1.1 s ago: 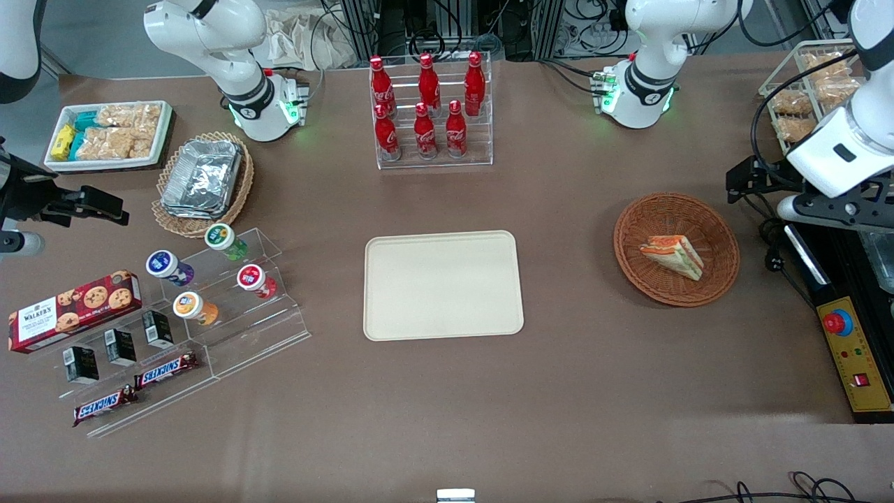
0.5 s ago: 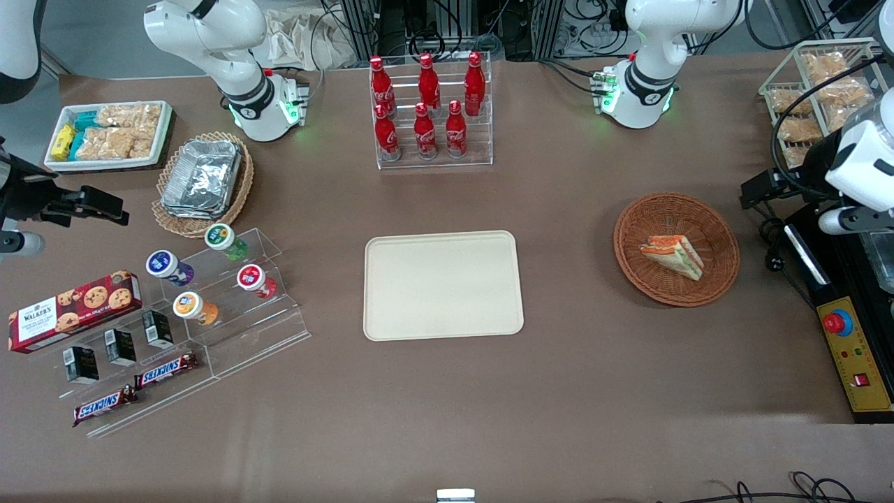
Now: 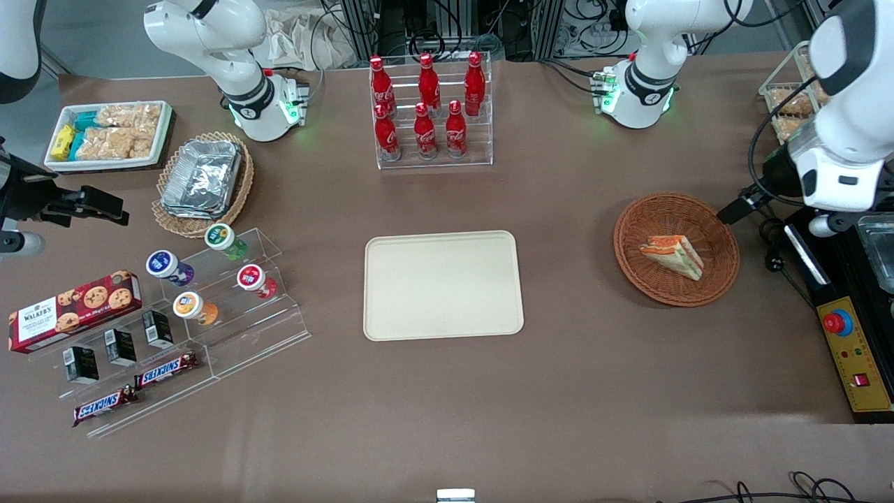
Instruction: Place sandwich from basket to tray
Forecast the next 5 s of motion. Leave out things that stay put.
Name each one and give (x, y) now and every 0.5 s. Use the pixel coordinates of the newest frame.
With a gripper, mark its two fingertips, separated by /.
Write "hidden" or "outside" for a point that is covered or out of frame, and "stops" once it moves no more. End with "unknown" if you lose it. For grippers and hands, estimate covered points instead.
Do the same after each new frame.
triangular sandwich: (675, 254) (675, 254) (675, 254) (675, 254) (675, 254) (675, 255) (675, 256) (675, 257) (688, 251) (697, 238) (650, 244)
gripper: (723, 221)/(758, 193) (700, 236)/(720, 203) (694, 265)/(705, 231) (688, 271)/(696, 237) (682, 270)/(690, 237) (676, 273)/(685, 240) (669, 275)/(677, 245) (667, 268)/(672, 254) (677, 257)/(681, 247) (708, 238)/(713, 230) (634, 235)/(643, 229)

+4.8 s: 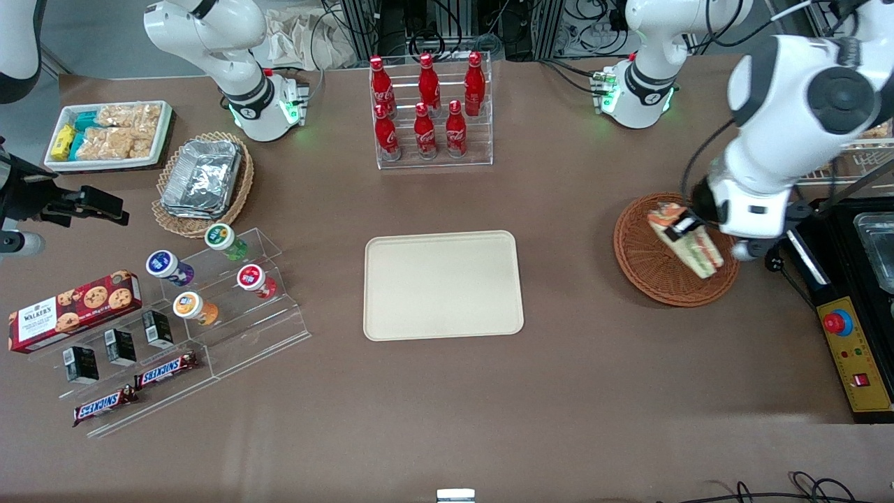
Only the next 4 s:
triangular sandwich: (686, 238) (573, 259) (528, 275) (509, 282) (503, 282) stops
gripper: (669, 235)/(678, 229) (556, 244)/(566, 241) (508, 263)/(517, 262) (498, 265)/(507, 265) (493, 270)/(502, 270) (487, 272)/(509, 272) (486, 272)/(522, 269) (534, 261)/(576, 253) (647, 235)/(695, 227)

